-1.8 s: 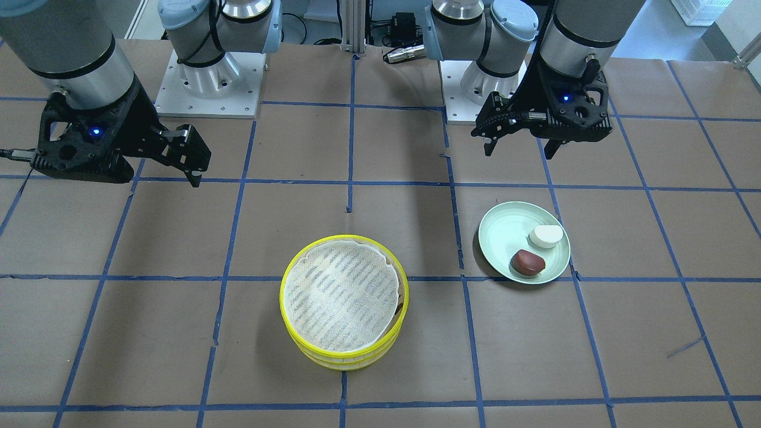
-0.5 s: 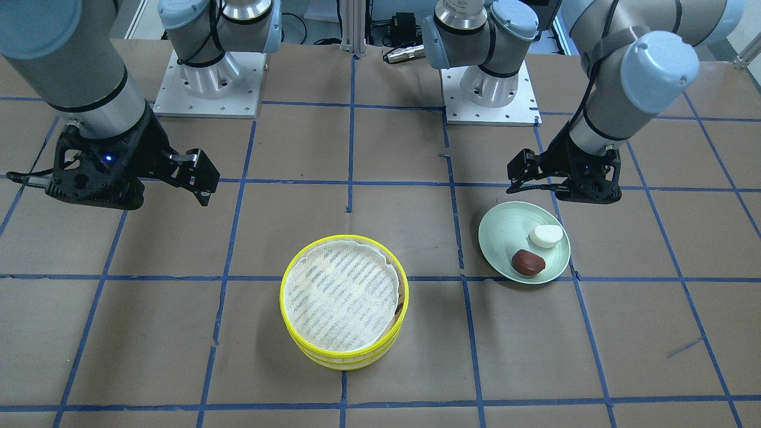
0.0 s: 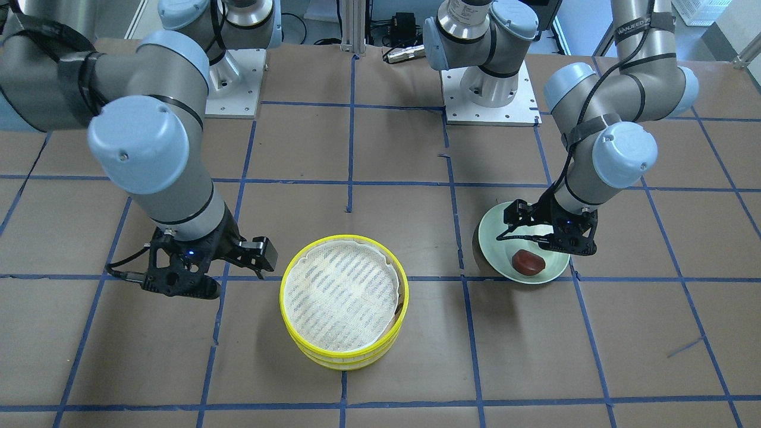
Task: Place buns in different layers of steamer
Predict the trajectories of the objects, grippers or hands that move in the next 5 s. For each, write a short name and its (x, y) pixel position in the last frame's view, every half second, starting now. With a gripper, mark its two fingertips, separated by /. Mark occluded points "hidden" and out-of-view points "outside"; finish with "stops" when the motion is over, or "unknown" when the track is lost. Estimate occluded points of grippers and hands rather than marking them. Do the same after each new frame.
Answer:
yellow steamer layer with cloth liner: (345, 298) (345, 298) (341, 293) (336, 286) (330, 278) (273, 274) (211, 269) (193, 267) stops
white bun: hidden hidden hidden hidden hidden hidden (499, 238) hidden hidden hidden (377, 306)
robot's left gripper: (554, 233)/(512, 227) (571, 245)/(530, 230) (572, 244)/(532, 229) (566, 241)/(535, 230) (551, 235)/(536, 231) (537, 239)/(535, 239) (520, 232)/(516, 232) (439, 254)/(436, 254) (367, 287)/(364, 287) (380, 290)/(342, 290) (467, 295)/(421, 288)
robot's right gripper: (263, 274)/(210, 268) (290, 299)/(246, 294) (301, 297)/(273, 294) (289, 294)/(280, 293) (275, 274)/(271, 274) (195, 268)/(190, 268) (132, 267)/(126, 267) stops

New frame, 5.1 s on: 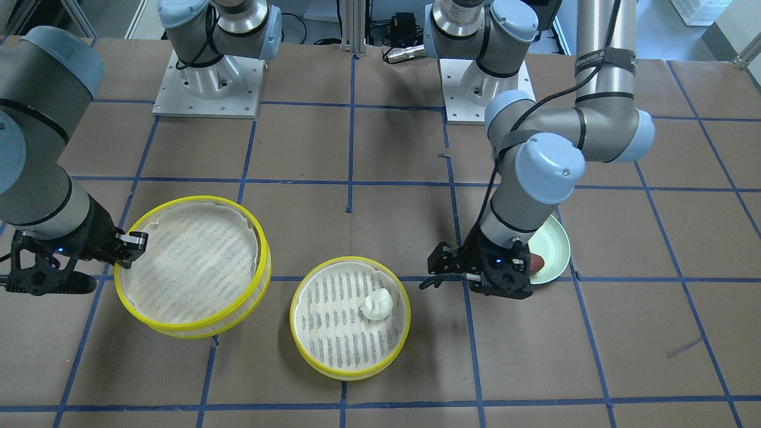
yellow steamer layer with cloth liner: (193, 266) (264, 276) (308, 287) (337, 299) (347, 303) (351, 304) stops
brown bun: (528, 262) (528, 262) (528, 262) (528, 262) (510, 259) (486, 256) (462, 253) (426, 261) (391, 269) (354, 281) (329, 296)
robot's left gripper: (482, 291)/(436, 285) (553, 257)/(515, 245) (558, 257)/(520, 248) (544, 262)/(507, 255) (531, 267)/(512, 264) (522, 266)/(514, 265) (469, 254)/(463, 254) (438, 252)/(432, 252) (401, 274)/(395, 274) (403, 274)/(367, 273) (413, 274)/(366, 271)
robot's right gripper: (130, 265)/(125, 265) (192, 265)/(187, 264) (268, 275)/(263, 274) (289, 286)/(284, 285) (291, 293)/(287, 292) (296, 291)/(292, 289) (300, 286)/(295, 285) (316, 290)/(277, 279) (249, 253)/(194, 244) (179, 194)/(118, 189) (186, 188)/(124, 184)

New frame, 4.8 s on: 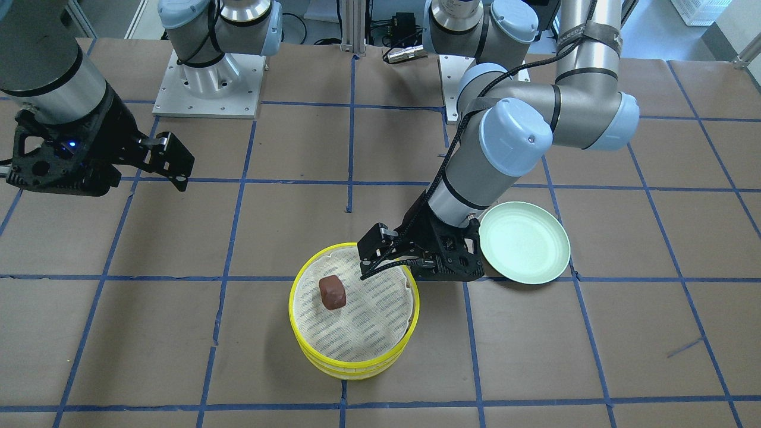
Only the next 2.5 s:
brown bun: (333, 291) (323, 302) (313, 312) stops
robot's left gripper: (410, 274)/(364, 271) (428, 277)/(379, 269) (484, 255)/(433, 245) (540, 187)/(485, 182) (546, 166)/(489, 161) (546, 165)/(490, 158)
robot's right gripper: (183, 189)/(122, 184) (196, 186)/(134, 183) (239, 188)/(175, 190) (242, 184)/(180, 186) (224, 188)/(163, 188) (204, 195)/(144, 192)

